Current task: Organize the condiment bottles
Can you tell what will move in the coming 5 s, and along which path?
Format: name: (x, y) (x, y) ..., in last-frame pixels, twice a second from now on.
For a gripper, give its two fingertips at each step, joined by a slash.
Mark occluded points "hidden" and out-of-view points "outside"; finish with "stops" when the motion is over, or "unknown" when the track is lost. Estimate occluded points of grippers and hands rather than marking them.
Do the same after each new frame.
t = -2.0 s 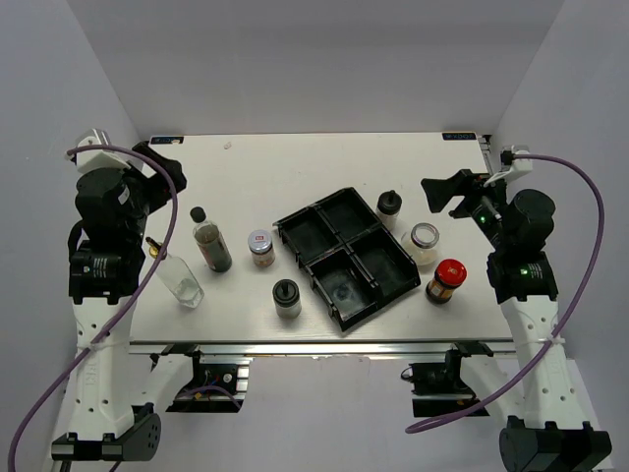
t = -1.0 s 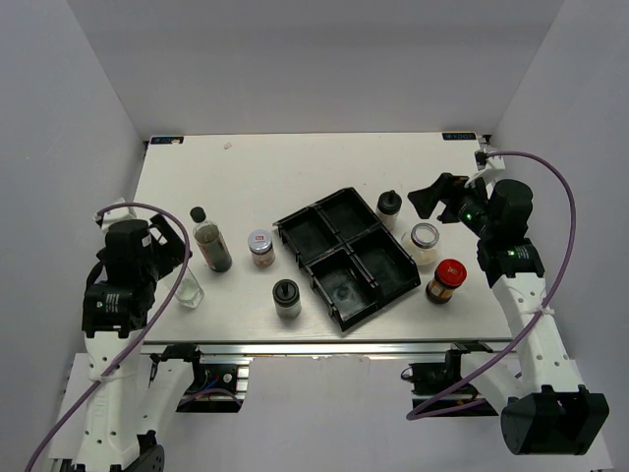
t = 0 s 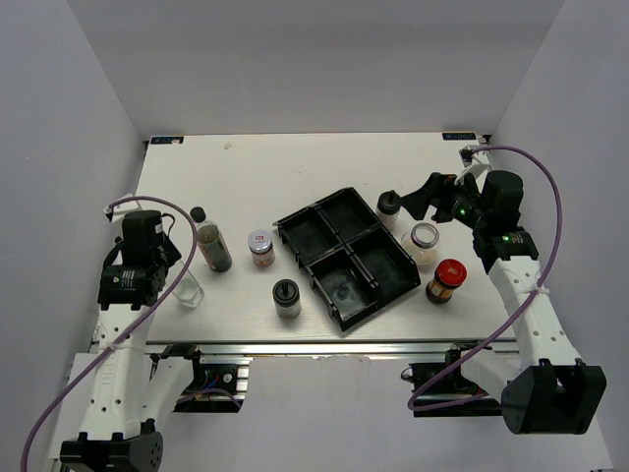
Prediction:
clear glass bottle with gold spout: (178, 277) (190, 276) (211, 259) (227, 240) (251, 207) (295, 186) (329, 184) (347, 199) stops
robot's left gripper: (154, 256)/(168, 248) (158, 259)/(173, 251) (173, 233)/(188, 228) (193, 212)/(207, 208) (209, 179)/(221, 175) (274, 156)/(288, 155) (317, 153)/(331, 155) (347, 172)/(359, 177) (347, 173)/(368, 181) (338, 164)/(370, 175) (258, 180)/(296, 179)
robot's right gripper: (401, 198)/(425, 196) (401, 199)/(425, 196) (401, 199)/(426, 196) (402, 199)/(427, 194) (403, 199)/(428, 195) (408, 196)/(435, 193) (415, 193)/(444, 191) stops

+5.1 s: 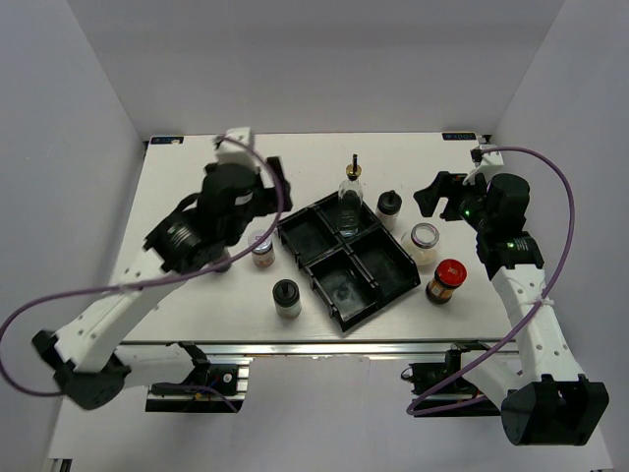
tall dark sauce bottle with black cap: (211, 243) hidden (211, 243) (214, 242) (221, 214) (258, 183) (315, 167) (328, 177) (334, 190) (336, 193) (336, 195)
robot's left gripper: (250, 186)/(289, 184) (196, 243)/(232, 228) (183, 223)/(216, 206) (194, 216)/(208, 209) (193, 205)/(206, 200) (239, 147)/(252, 144) (303, 135)/(315, 135) (321, 145)/(334, 146) (333, 155)/(345, 158) (331, 167)/(343, 170) (327, 161)/(351, 166)

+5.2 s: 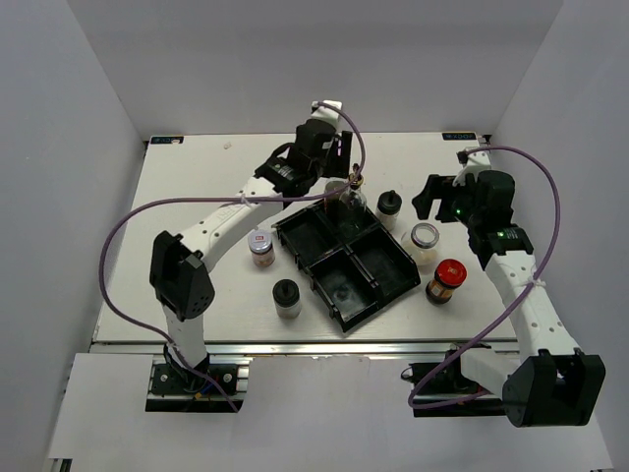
round glass jar with silver lid: (421, 245) (421, 245) (421, 245) (421, 245) (423, 230) (421, 217) (395, 235) (380, 251) (380, 262) stops
robot's left gripper: (316, 155)/(346, 160) (218, 173)/(252, 163) (198, 217)/(230, 203) (198, 218)/(229, 204) (200, 217)/(231, 203) (200, 217)/(231, 202) (202, 219)/(232, 205) stops
robot's right gripper: (413, 200)/(443, 198) (410, 214)/(440, 214) (411, 233)/(442, 236) (414, 237)/(442, 242) (416, 236)/(441, 240) (416, 210)/(441, 213) (381, 231)/(406, 230) (374, 250)/(398, 251) (371, 257)/(397, 260) (370, 231)/(403, 234) (386, 206)/(417, 210)

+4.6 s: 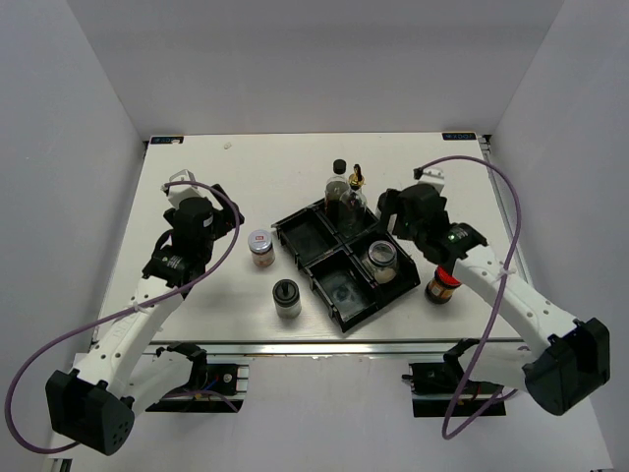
shaker bottle with black lid: (388, 209) (388, 209) (388, 209) (390, 211) (359, 234) (328, 244) (315, 232) (315, 236) stops
robot's left gripper: (204, 219)/(234, 205) (206, 220)/(236, 205) (203, 220)/(233, 205) (203, 219)/(233, 204) (207, 219)/(236, 203) (210, 222)/(238, 206) (212, 226)/(240, 210) (213, 227)/(240, 211) (217, 231)/(244, 215) (219, 237)/(247, 221) (217, 237)/(245, 221)
robot's right gripper: (382, 219)/(415, 223) (384, 201)/(414, 204) (382, 200)/(404, 202) (392, 195)/(416, 198) (388, 204)/(411, 200) (320, 239)/(338, 227) (302, 225)/(322, 213) (303, 236)/(322, 224) (301, 239)/(324, 225) (287, 244)/(309, 222) (268, 297)/(277, 265)

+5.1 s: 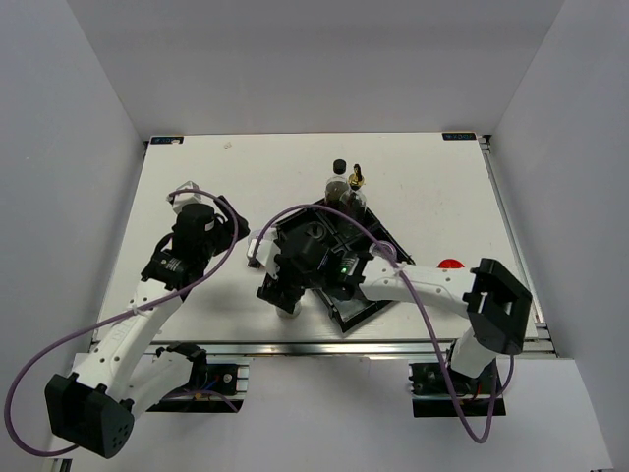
shaker bottle with black lid: (287, 298) (287, 298) (280, 279) (282, 203) (291, 219) (294, 222) (298, 225) (298, 225) hidden hidden hidden
robot's left gripper: (217, 237)/(244, 221) (217, 241)/(244, 225) (216, 240)/(243, 224) (215, 237)/(242, 221) (213, 237)/(240, 221) (213, 238)/(240, 222) (213, 238)/(240, 222) (214, 238)/(241, 222) (213, 237)/(240, 220) (206, 238)/(232, 220) (204, 239)/(230, 220)
robot's right gripper: (269, 301)/(278, 269) (282, 309)/(291, 285) (273, 282)/(287, 258) (277, 206)/(296, 188) (288, 227)/(302, 207) (291, 233)/(302, 213) (292, 238)/(304, 218) (287, 229)/(302, 204) (266, 252)/(276, 222) (256, 258)/(268, 231) (256, 256)/(265, 238)

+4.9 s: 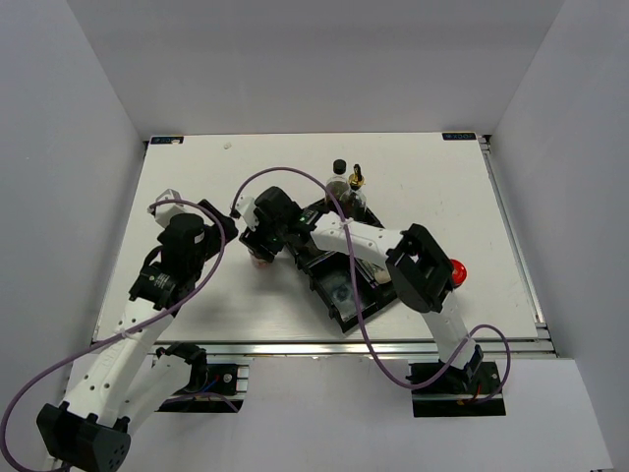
small spice jar with white lid: (260, 248) (273, 271) (323, 264) (335, 269) stops
sauce jar with red lid: (445, 281) (445, 281) hidden (445, 281) (445, 281) (445, 281) (445, 281) (445, 281) (445, 281) (437, 273) (425, 248)
robot's right gripper: (257, 255)/(265, 238) (270, 276)/(279, 256) (317, 270)/(333, 251) (333, 272)/(352, 257) (328, 273)/(346, 259) (324, 270)/(345, 256) (338, 267)/(367, 254) (420, 251)/(455, 259) (432, 263)/(465, 274) (434, 266)/(461, 275) (428, 230)/(457, 235)

